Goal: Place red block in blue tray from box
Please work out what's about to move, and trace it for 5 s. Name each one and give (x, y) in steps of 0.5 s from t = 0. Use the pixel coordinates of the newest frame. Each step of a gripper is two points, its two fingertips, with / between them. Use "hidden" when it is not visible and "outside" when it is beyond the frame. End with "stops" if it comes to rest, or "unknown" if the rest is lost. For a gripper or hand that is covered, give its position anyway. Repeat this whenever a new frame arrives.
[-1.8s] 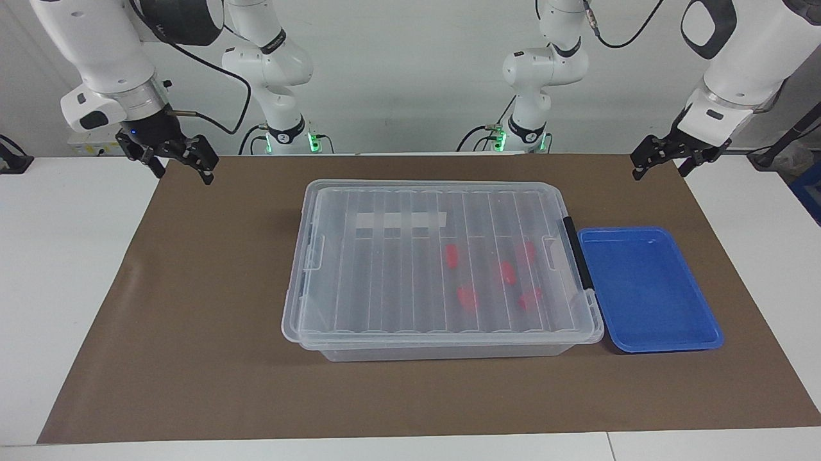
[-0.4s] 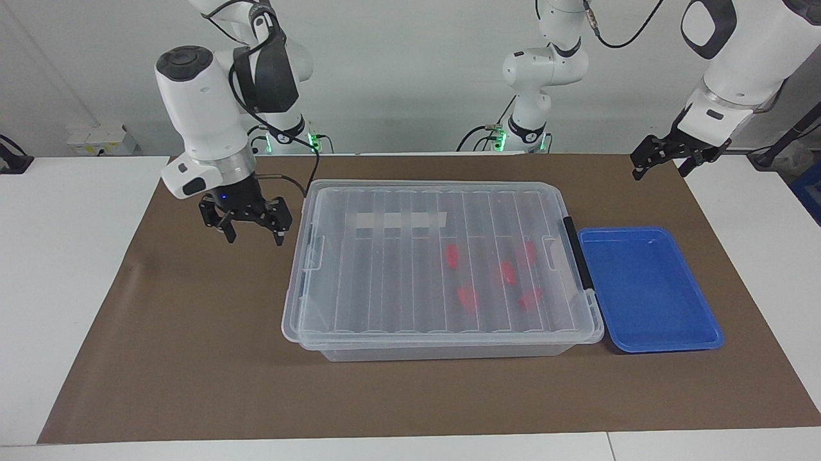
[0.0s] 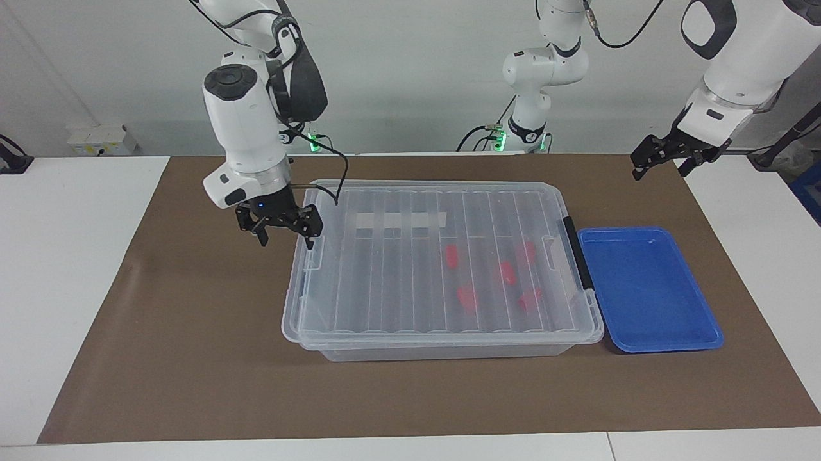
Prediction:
clear plastic box lid: (437, 259) (437, 259) (434, 259) (399, 259) (383, 259) (354, 259) (338, 259) (329, 259) stops
robot's left gripper: (640, 176)/(682, 173) (640, 176)/(682, 173) (640, 176)/(682, 173) (640, 176)/(682, 173) (640, 176)/(682, 173) (640, 176)/(682, 173) (640, 176)/(682, 173) (634, 176)/(677, 174) (633, 174)/(675, 169) (567, 201)/(601, 190) (502, 254)/(532, 238)
robot's right gripper: (271, 241)/(312, 246) (268, 238)/(309, 241) (257, 241)/(299, 239) (230, 245)/(273, 240) (195, 248)/(238, 238) (175, 251)/(219, 238) (168, 252)/(212, 238) (160, 254)/(204, 238) (156, 251)/(202, 238) (171, 231)/(217, 229) (200, 205)/(244, 210)

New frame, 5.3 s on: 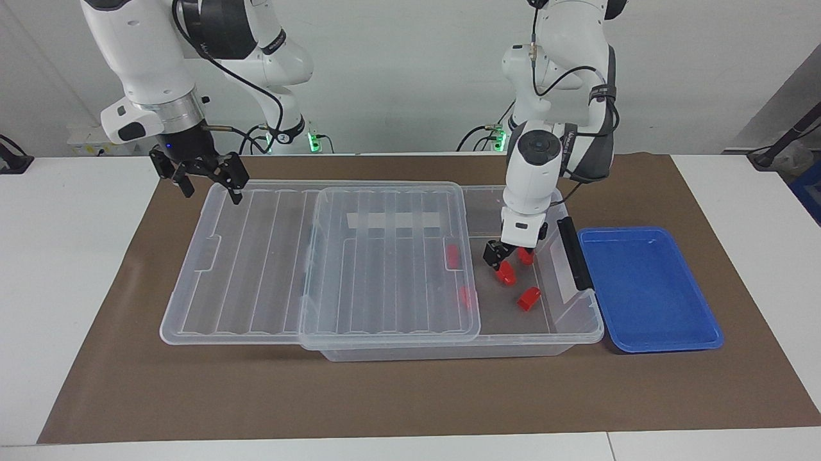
red block: (505, 273) (505, 273) (507, 273) (508, 272) (532, 251) (581, 228) (636, 242) (670, 259) (662, 272) (650, 280) (645, 280)
robot's left gripper: (497, 268)/(526, 253) (490, 276)/(519, 264) (492, 279)/(522, 270) (500, 279)/(511, 276) (514, 255)/(525, 249) (571, 227)/(583, 222) (644, 235)/(658, 235) (659, 262)/(673, 262) (648, 279)/(661, 277) (640, 284)/(652, 283) (633, 284)/(645, 283)
robot's right gripper: (192, 194)/(236, 201) (181, 190)/(225, 198) (173, 187)/(216, 196) (173, 187)/(216, 196) (173, 187)/(216, 196) (166, 196)/(196, 203) (166, 224)/(166, 224) (180, 238)/(181, 238) (183, 242)/(183, 242) (180, 245)/(180, 245) (192, 246)/(192, 246)

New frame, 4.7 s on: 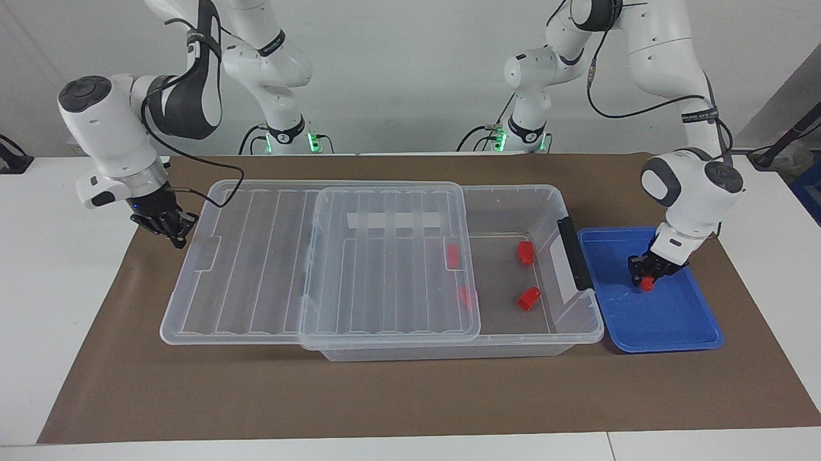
clear plastic box lid: (328, 259) (355, 260) (385, 259) (404, 259) (431, 259) (436, 259) stops
robot's left gripper: (634, 284)/(647, 283) (633, 284)/(645, 283) (632, 284)/(644, 284) (630, 283)/(650, 283) (639, 272)/(661, 272) (636, 246)/(663, 245) (640, 209)/(681, 207) (641, 203)/(682, 201) (644, 196)/(687, 194) (651, 183)/(693, 181) (645, 183)/(688, 181)
robot's right gripper: (182, 245)/(183, 245) (207, 247)/(207, 247) (249, 245)/(249, 245) (275, 242)/(275, 242) (291, 239)/(291, 239) (295, 238)/(296, 238) (298, 238)/(299, 238) (299, 238)/(299, 238) (299, 239)/(300, 238) (279, 233)/(279, 233) (224, 216)/(248, 217)

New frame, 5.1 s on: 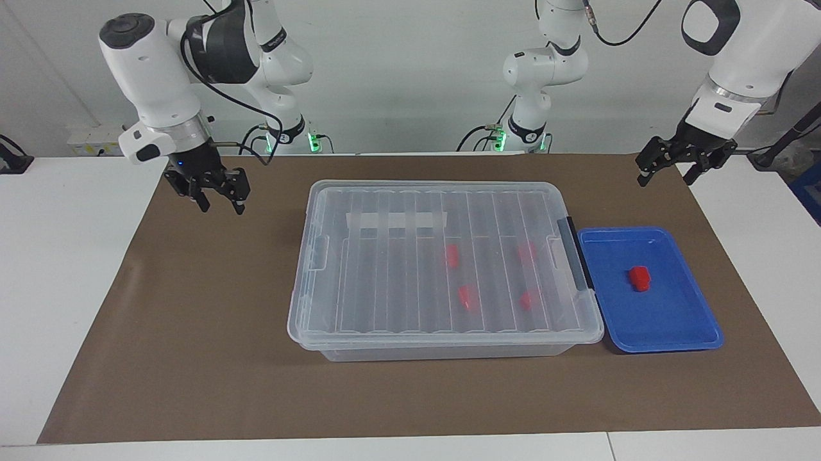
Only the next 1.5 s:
robot's right gripper: (209, 209)/(240, 212) (168, 181)/(212, 186) (164, 171)/(208, 177) (160, 171)/(205, 178)

